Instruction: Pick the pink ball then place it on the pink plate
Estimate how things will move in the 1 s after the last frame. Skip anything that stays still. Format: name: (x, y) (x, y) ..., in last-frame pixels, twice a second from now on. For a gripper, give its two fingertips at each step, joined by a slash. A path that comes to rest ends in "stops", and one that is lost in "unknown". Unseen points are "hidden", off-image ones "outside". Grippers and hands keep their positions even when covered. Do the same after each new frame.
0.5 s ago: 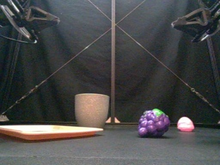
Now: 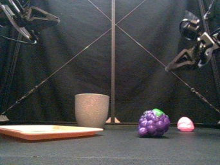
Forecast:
right gripper: (166, 69)/(167, 70) (184, 106)/(181, 104) (191, 120)/(188, 116)

